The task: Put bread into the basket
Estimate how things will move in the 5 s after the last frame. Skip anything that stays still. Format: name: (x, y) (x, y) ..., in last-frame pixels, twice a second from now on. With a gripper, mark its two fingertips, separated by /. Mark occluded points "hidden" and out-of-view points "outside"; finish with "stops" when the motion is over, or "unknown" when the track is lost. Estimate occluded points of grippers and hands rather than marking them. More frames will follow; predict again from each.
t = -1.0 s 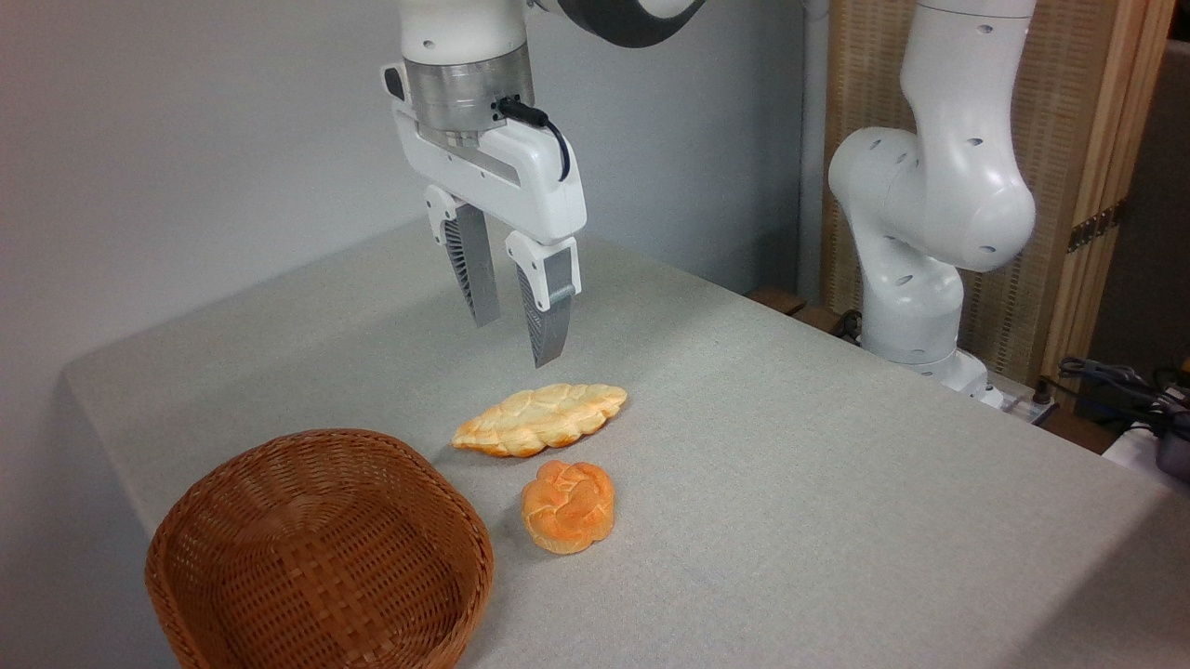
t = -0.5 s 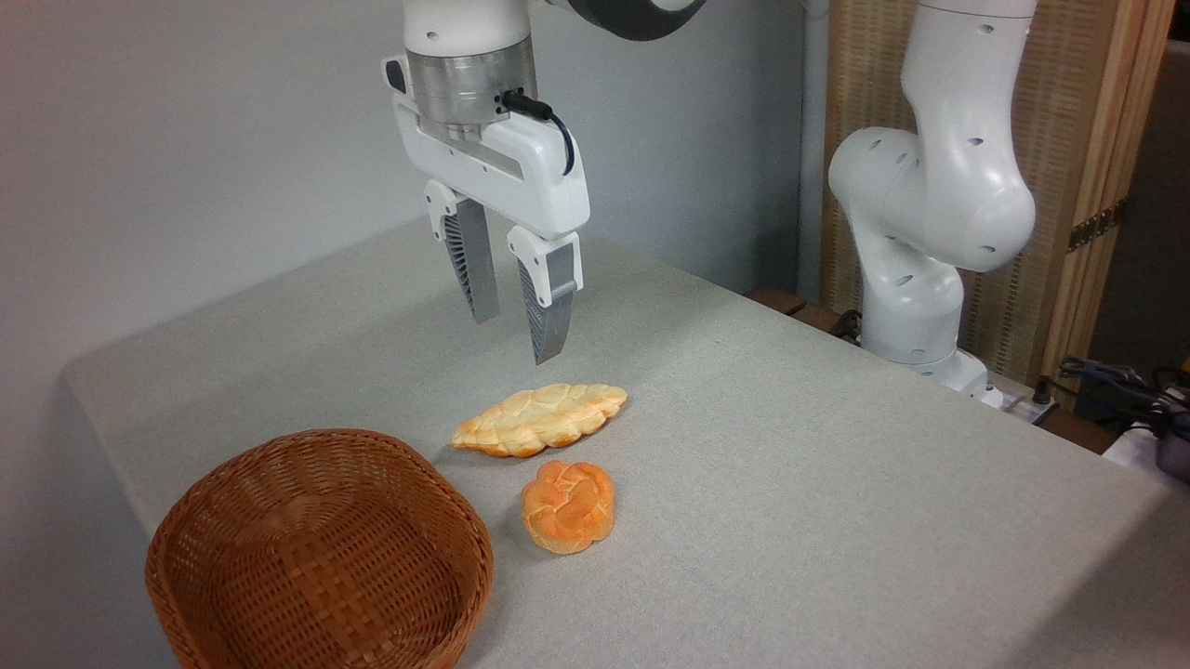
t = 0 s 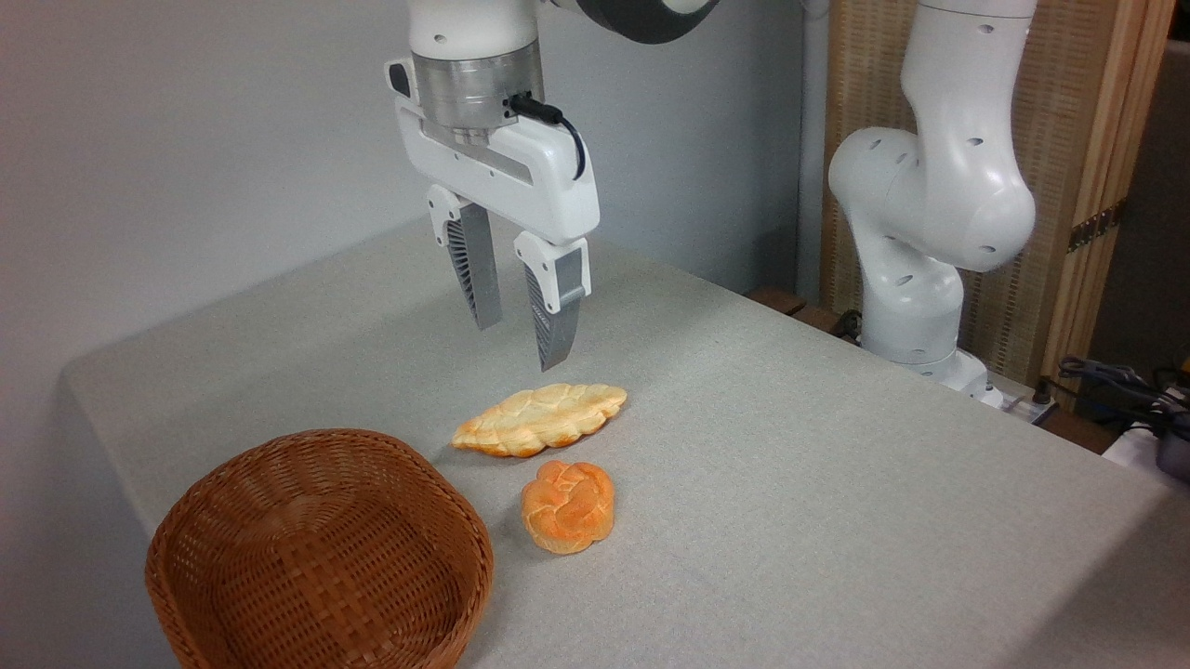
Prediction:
round orange bread roll: (567, 507) (567, 507) (567, 507) (567, 507) (564, 501) (565, 503) (535, 489) (497, 472) (438, 448) (366, 493) (337, 554)
robot gripper: (489, 325)/(552, 368) (503, 373)/(565, 418) (516, 421)/(578, 467) (530, 468)/(591, 517) (535, 485)/(596, 532) (538, 492)/(592, 535) (512, 479)/(558, 516) (479, 462)/(516, 492) (424, 437)/(456, 468) (353, 477)/(384, 515) (335, 462)/(376, 507)

